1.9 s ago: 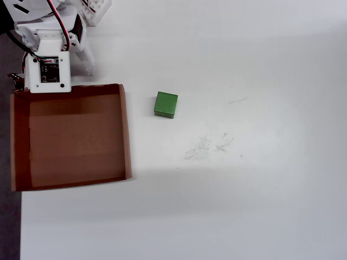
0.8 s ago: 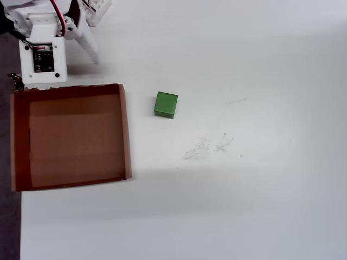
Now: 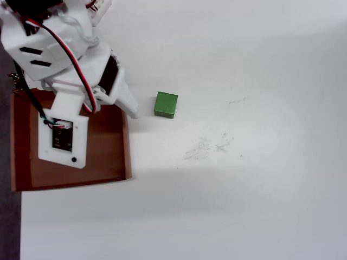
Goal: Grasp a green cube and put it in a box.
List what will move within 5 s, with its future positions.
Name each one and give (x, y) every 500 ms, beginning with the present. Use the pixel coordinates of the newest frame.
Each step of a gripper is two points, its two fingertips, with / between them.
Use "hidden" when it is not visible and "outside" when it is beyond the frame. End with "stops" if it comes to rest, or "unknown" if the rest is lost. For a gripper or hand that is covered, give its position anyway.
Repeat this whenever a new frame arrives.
green cube: (166, 105) (166, 105) (166, 105) (167, 105) (165, 105) (162, 106) (151, 116) (118, 122) (86, 126) (81, 127) (81, 128)
white robot gripper: (136, 118)/(100, 114) (173, 116)/(140, 110) (190, 114)/(157, 110) (184, 110)/(156, 107) (177, 107)/(154, 104) (173, 108)/(150, 106) (164, 118)/(139, 115) (132, 123)/(105, 123) (101, 127)/(73, 129) (95, 128)/(68, 130) (98, 129)/(68, 131)

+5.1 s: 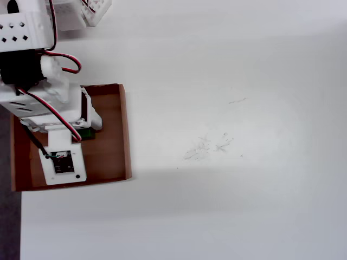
white robot gripper: (99, 129)/(68, 131) (78, 129)/(46, 130) (69, 97)/(44, 97) (78, 73)/(66, 76) (83, 76)/(72, 78) (83, 76)/(72, 78) (88, 75)/(73, 78) stops

